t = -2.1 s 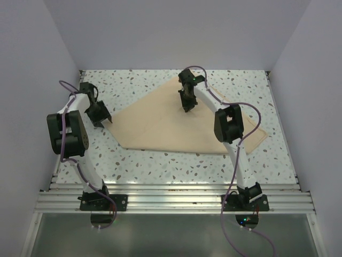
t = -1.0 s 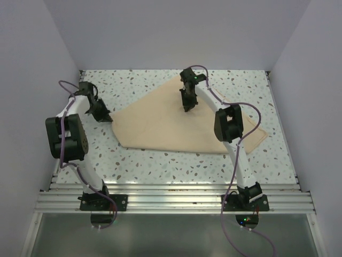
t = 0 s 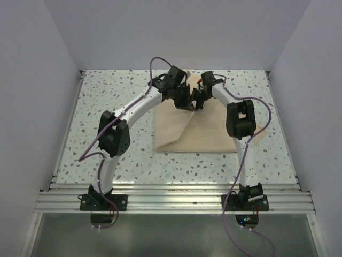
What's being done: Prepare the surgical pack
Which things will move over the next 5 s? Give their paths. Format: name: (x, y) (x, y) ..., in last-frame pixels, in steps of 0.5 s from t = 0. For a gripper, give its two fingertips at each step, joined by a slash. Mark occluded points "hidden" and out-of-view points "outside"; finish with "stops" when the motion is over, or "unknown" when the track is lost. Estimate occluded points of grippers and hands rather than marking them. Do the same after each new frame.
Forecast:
robot's left gripper: (194, 109)/(194, 109) (199, 108)/(199, 108) (202, 114)/(202, 114) (202, 117)/(202, 117) (204, 121)/(204, 121) (204, 122)/(204, 122) (202, 125)/(205, 125) (181, 118)/(183, 117) (176, 137)/(176, 137) (175, 144)/(175, 144) (169, 153)/(169, 153)
robot's right gripper: (184, 112)/(185, 112) (183, 112)/(184, 112) (183, 112)/(184, 113) (182, 112)/(183, 113) (183, 112)/(183, 113) (182, 113)/(183, 113) (182, 113)/(183, 113) (183, 112)/(183, 113) (190, 103)/(191, 104) (193, 123)/(194, 123) (198, 129)/(198, 130)

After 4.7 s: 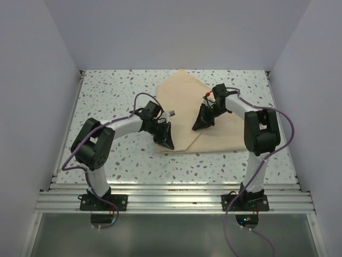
beige wrapping cloth: (198, 117) (198, 117) (198, 117) (198, 117) (197, 117) (197, 117) (197, 117) (196, 116) (193, 115) (186, 114) (182, 114)
robot's left gripper: (174, 148)/(174, 148) (168, 148)/(169, 148) (177, 133)/(180, 133) (198, 134)/(200, 134) (208, 147)/(208, 147) (210, 148)/(210, 148) (210, 148)/(210, 148) (210, 148)/(210, 148) (205, 145)/(206, 145) (160, 124)/(161, 124) (140, 134)/(141, 134)
robot's right gripper: (193, 129)/(194, 129) (211, 124)/(215, 126) (253, 125)/(263, 134) (256, 127)/(265, 136) (255, 125)/(264, 134) (255, 124)/(263, 133) (255, 125)/(261, 131) (257, 129)/(257, 129) (244, 102)/(244, 102) (207, 96)/(208, 96) (173, 103)/(174, 103)

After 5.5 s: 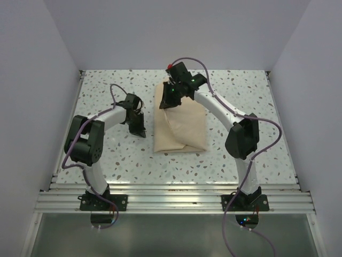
robot's left gripper: (145, 136)/(145, 136) (148, 135)/(148, 135) (148, 135)/(149, 135) (136, 130)/(142, 129) (143, 125)/(149, 123) (144, 124)/(150, 122) (144, 124)/(148, 123) (145, 118)/(147, 117) (149, 119)/(149, 118) (162, 120)/(163, 120) (169, 131)/(169, 131)
robot's right gripper: (161, 108)/(162, 108) (154, 113)/(155, 113) (148, 118)/(149, 118) (146, 120)/(155, 121) (174, 113)/(179, 114) (192, 144)/(203, 143) (194, 143)/(198, 143) (169, 132)/(170, 132) (172, 144)/(173, 145) (184, 142)/(185, 143) (187, 133)/(188, 134)

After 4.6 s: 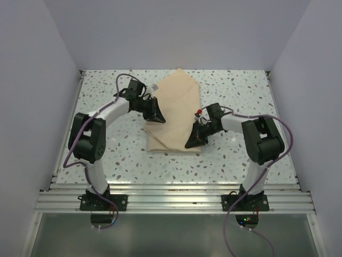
robot's left gripper: (165, 122)/(165, 121) (168, 134)/(169, 134) (170, 127)/(170, 127) (161, 104)/(161, 104) (160, 110)/(160, 110) (156, 106)/(156, 106) (153, 115)/(153, 115) (151, 111)/(151, 111) (154, 103)/(154, 103) (147, 92)/(149, 90) (143, 94)/(146, 92)
robot's right gripper: (186, 146)/(186, 147) (185, 126)/(186, 127) (186, 125)/(187, 126) (189, 107)/(190, 107) (195, 108)/(196, 109) (193, 108)/(194, 108) (194, 116)/(195, 116) (194, 116)/(195, 117) (187, 99)/(187, 101) (192, 87)/(194, 92) (194, 87)/(200, 92)

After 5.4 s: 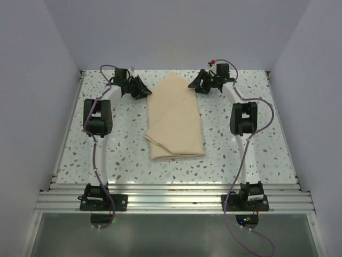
beige wrapping cloth: (174, 120) (174, 119) (174, 120) (174, 122) (174, 129) (175, 137) (175, 142) (174, 143) stops
robot's left gripper: (148, 96)/(151, 93) (152, 92)/(152, 92) (150, 91)/(150, 91) (149, 96)/(149, 96) (151, 112)/(151, 112) (149, 128)/(149, 128) (148, 139)/(148, 139) (144, 145)/(146, 144) (138, 142)/(145, 141) (135, 142)/(142, 141) (135, 142)/(142, 141)
robot's right gripper: (188, 88)/(193, 91) (188, 89)/(188, 89) (188, 87)/(188, 87) (192, 96)/(192, 96) (196, 108)/(196, 108) (200, 128)/(200, 128) (201, 136)/(201, 136) (199, 145)/(202, 146) (191, 115)/(204, 118) (175, 121)/(185, 124) (171, 122)/(172, 122)

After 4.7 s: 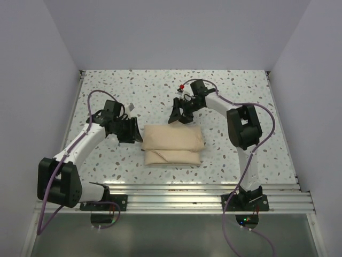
beige wrapping cloth: (174, 144) (173, 144) (173, 150) (173, 151) (173, 151) (173, 151) (174, 151) (174, 151) (174, 149) (168, 142) (168, 142)
robot's left gripper: (135, 142)/(142, 141) (133, 140)/(140, 139) (133, 130)/(140, 128) (151, 121)/(154, 120) (152, 128)/(154, 127) (151, 130)/(154, 129) (141, 151)/(143, 150) (137, 160)/(140, 159) (144, 168)/(147, 168) (140, 152)/(146, 152) (164, 146)/(172, 150)
robot's right gripper: (169, 122)/(177, 125) (172, 126)/(172, 126) (178, 169)/(184, 170) (174, 125)/(175, 125) (185, 134)/(186, 134) (190, 134)/(190, 135) (197, 154)/(197, 154) (209, 161)/(210, 161) (197, 159)/(199, 160) (193, 117)/(198, 120) (208, 129)/(222, 137)

